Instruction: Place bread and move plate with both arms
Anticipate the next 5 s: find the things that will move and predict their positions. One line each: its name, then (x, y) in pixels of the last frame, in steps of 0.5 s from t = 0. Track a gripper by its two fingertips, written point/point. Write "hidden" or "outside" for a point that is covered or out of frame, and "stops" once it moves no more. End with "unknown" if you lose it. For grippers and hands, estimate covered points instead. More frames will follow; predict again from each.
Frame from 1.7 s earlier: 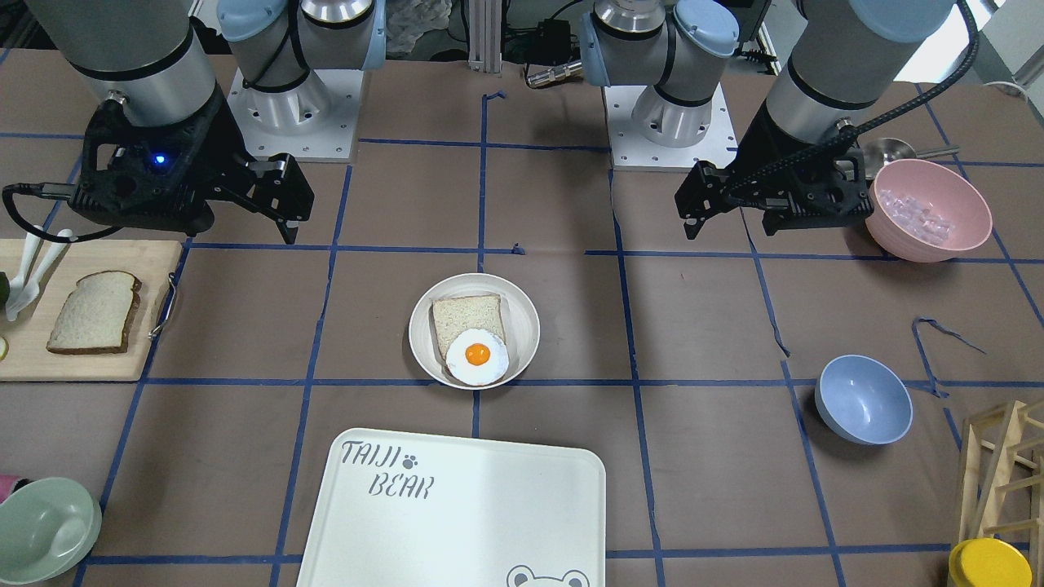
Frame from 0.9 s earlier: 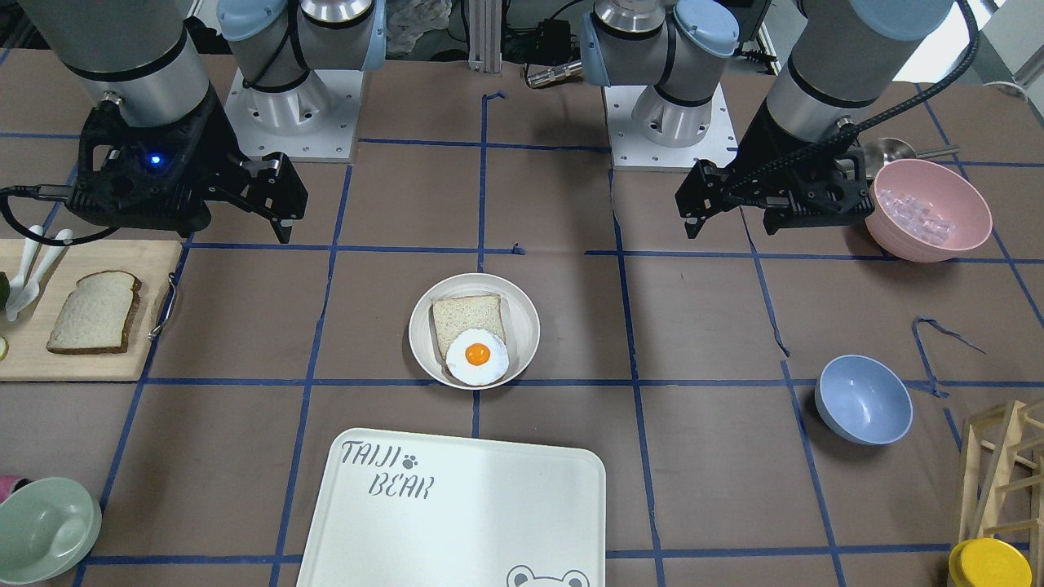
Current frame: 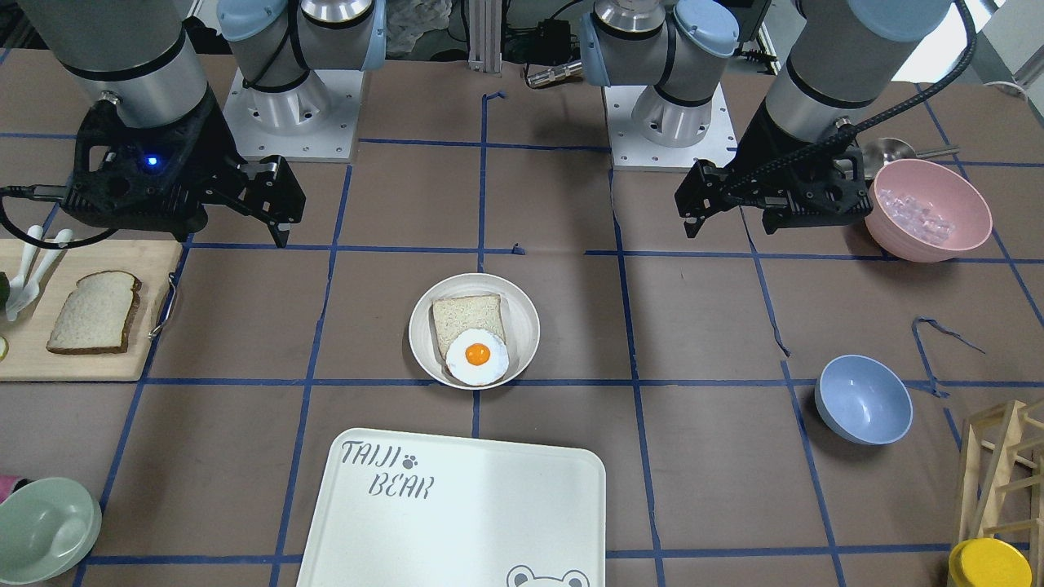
robot's right gripper: (281, 240)/(191, 234) (243, 252)/(156, 241) (163, 300)/(84, 289) (158, 330)/(87, 326) (162, 327)/(98, 324) (159, 326)/(99, 324) (160, 327)/(101, 324) (146, 323)/(96, 320) (135, 319)/(98, 316) (133, 315)/(115, 314) (125, 313)/(117, 312)

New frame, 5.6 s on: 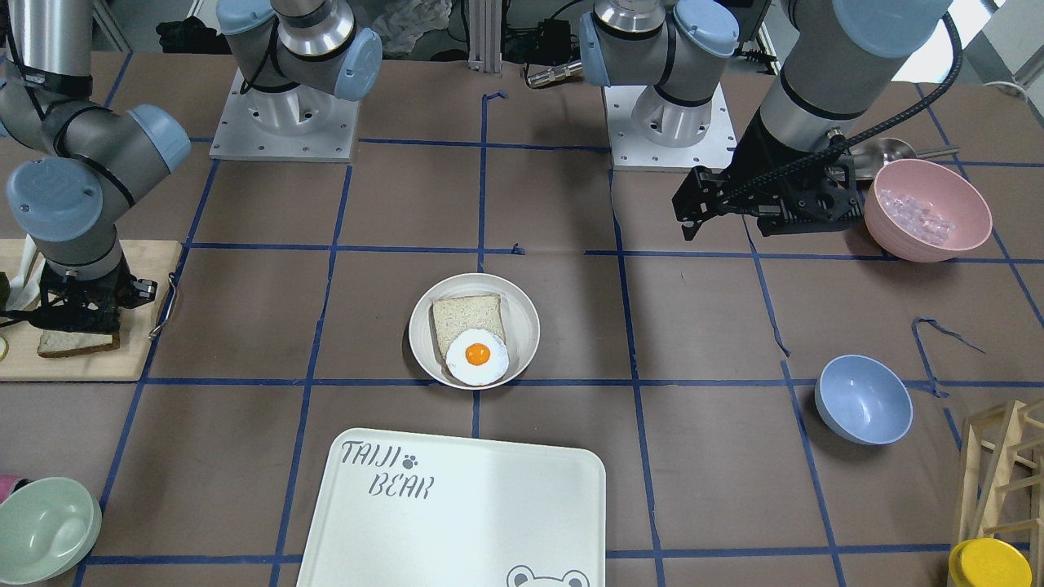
brown-crusted bread slice: (85, 318) (84, 322) (85, 321) (90, 307) (192, 313) (313, 324) (433, 334) (455, 341) (472, 348) stops
robot's right gripper: (115, 309)/(114, 309) (98, 304)/(98, 304) (101, 289)/(100, 289) (104, 272)/(103, 272) (201, 278)/(200, 278) (388, 266)/(387, 266) (449, 288)/(448, 288) (462, 308)/(462, 308) (477, 305)/(455, 302) (440, 299)/(370, 297) (368, 270)/(285, 272)

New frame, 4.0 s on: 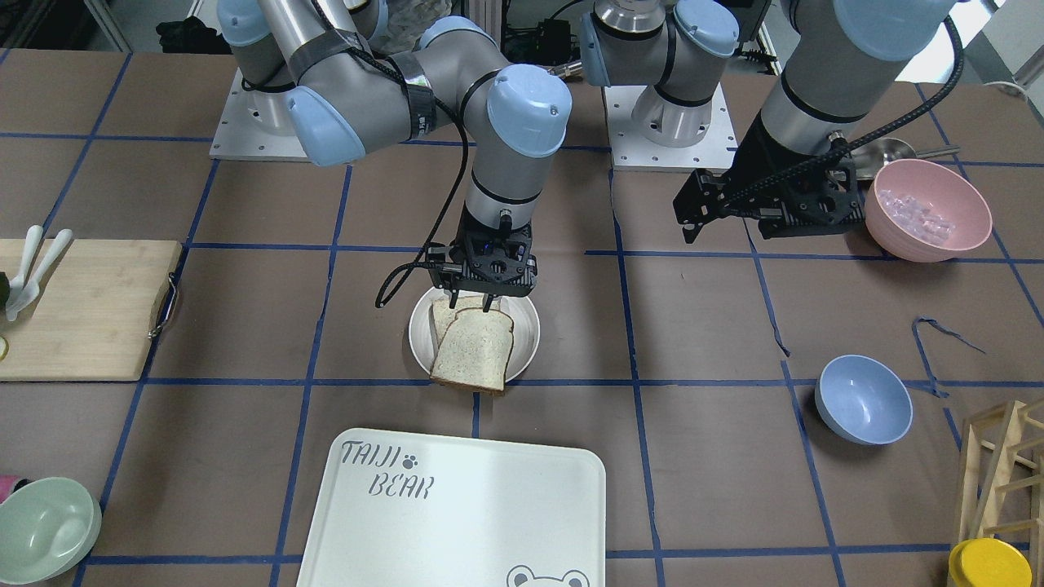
brown-crusted bread slice: (473, 349) (472, 348) (472, 347) (471, 346) (471, 346) (471, 346) (471, 346) (470, 346) (469, 348) (475, 376) (484, 437)
round white plate: (473, 331) (473, 331) (473, 331) (473, 331) (473, 331) (473, 331) (473, 331) (471, 331) (471, 333) (476, 359) (486, 417)
pale square bread slice: (468, 328) (468, 328) (468, 328) (468, 328) (468, 328) (468, 328) (468, 328) (466, 328) (466, 329) (471, 355) (480, 413)
robot's left gripper: (758, 235)/(689, 238) (757, 235)/(688, 238) (762, 245)/(694, 250) (733, 287)/(669, 289) (652, 334)/(594, 330) (586, 346)/(550, 340) (562, 341)/(530, 336) (554, 341)/(530, 337) (532, 337)/(530, 336) (545, 349)/(543, 349) (567, 405)/(565, 405)
robot's right gripper: (479, 304)/(453, 301) (434, 299)/(362, 297) (364, 269)/(281, 271) (332, 251)/(246, 252) (298, 239)/(207, 239) (280, 243)/(187, 243) (276, 245)/(181, 245) (273, 251)/(176, 252) stops

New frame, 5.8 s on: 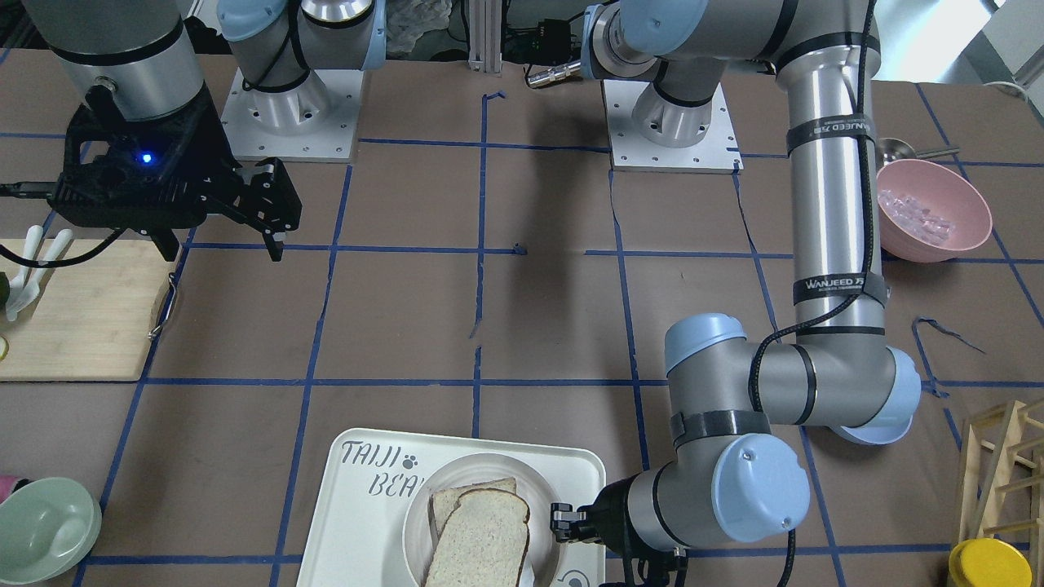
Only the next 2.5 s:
brown-crusted bread slice: (480, 546) (456, 548) stops
round white plate: (481, 525) (461, 528) stops
pale square bread slice: (476, 520) (457, 523) (450, 524) stops
fried egg: (498, 564) (475, 566) stops
robot's left gripper: (563, 535)/(560, 534) (539, 544)/(536, 543) (569, 531)/(530, 524) (667, 485)/(597, 478) (770, 390)/(693, 389) (771, 299)/(698, 300)

